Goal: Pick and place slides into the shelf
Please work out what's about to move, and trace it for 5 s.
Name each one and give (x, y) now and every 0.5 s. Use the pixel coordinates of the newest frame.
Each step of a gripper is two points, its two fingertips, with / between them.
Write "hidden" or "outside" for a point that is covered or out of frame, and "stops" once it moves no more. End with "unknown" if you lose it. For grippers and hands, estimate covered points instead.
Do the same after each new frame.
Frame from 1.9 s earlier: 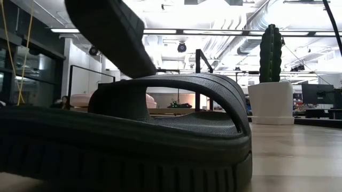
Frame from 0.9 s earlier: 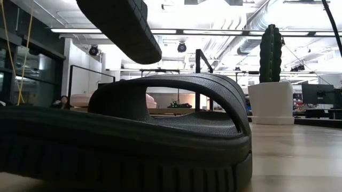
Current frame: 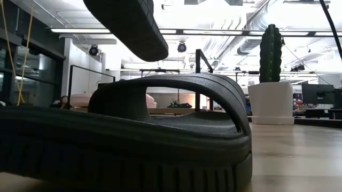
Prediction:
black slide sandal: (130, 18) (127, 22) (127, 28) (129, 34) (131, 39) (133, 48) (137, 59) (141, 81) (143, 91) (143, 94) (141, 95)
robot's right gripper: outside outside outside outside (115, 6)/(116, 5) (116, 24)/(116, 24) (126, 43)/(126, 43) (133, 72)/(133, 72) (133, 89)/(133, 89) (135, 98)/(135, 98) (131, 95)/(131, 95)

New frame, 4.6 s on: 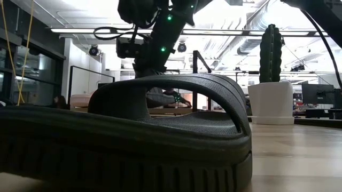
robot's right gripper: (135, 97)/(135, 97) (131, 95)/(130, 95) (124, 92)/(124, 92) (126, 98)/(125, 93) (128, 97)/(129, 87) (116, 78)/(119, 65) (96, 29)/(108, 22) (106, 33)/(118, 33) outside/(137, 9) outside/(147, 7) outside/(181, 14)

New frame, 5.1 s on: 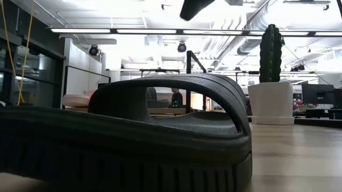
robot's right gripper: outside/(183, 19) (174, 27)/(182, 43) (184, 36)/(183, 54) (180, 7)/(178, 31) (183, 4)/(179, 29) outside/(178, 23) outside/(154, 15) outside outside outside outside/(227, 2)

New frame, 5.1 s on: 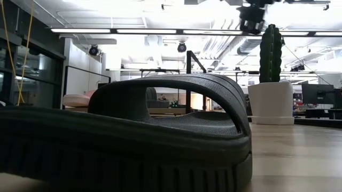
black slide sandal: (131, 138) (131, 138) (131, 138) (131, 138) (131, 138) (131, 138) (131, 138) (131, 137) (133, 129) stops
robot's right gripper: outside/(236, 7) outside/(247, 21) (242, 1)/(232, 35) (229, 20)/(219, 58) (229, 32)/(219, 74) (209, 28)/(198, 81) (205, 45)/(196, 93) (205, 45)/(197, 94) (194, 56)/(192, 101) (185, 60)/(186, 102) (206, 55)/(200, 103)

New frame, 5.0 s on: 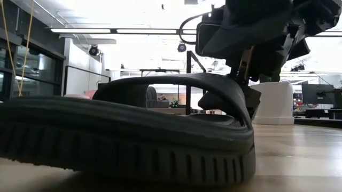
black slide sandal: (134, 130) (134, 132) (134, 135) (134, 138) (134, 141) (104, 75) (111, 29) (138, 33) (149, 42) (153, 58) (157, 75)
robot's right gripper: (206, 55)/(200, 103) (207, 56)/(199, 102) (204, 79)/(202, 85) (205, 83)/(205, 83) (199, 78)/(199, 79) (157, 19)/(157, 20) outside (151, 7)/(151, 7) (156, 20)/(156, 20) (162, 38)/(162, 38) (169, 61)/(169, 61)

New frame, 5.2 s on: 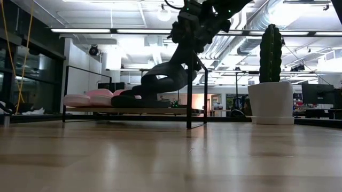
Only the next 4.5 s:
black slide sandal: (159, 82) (160, 83) (168, 84) (173, 89) (174, 96) stops
robot's right gripper: (170, 64)/(170, 64) (172, 66)/(172, 66) (176, 67)/(176, 67) (177, 67)/(178, 68) (177, 64)/(179, 70) (172, 59)/(174, 66) (163, 5)/(163, 14) outside outside outside

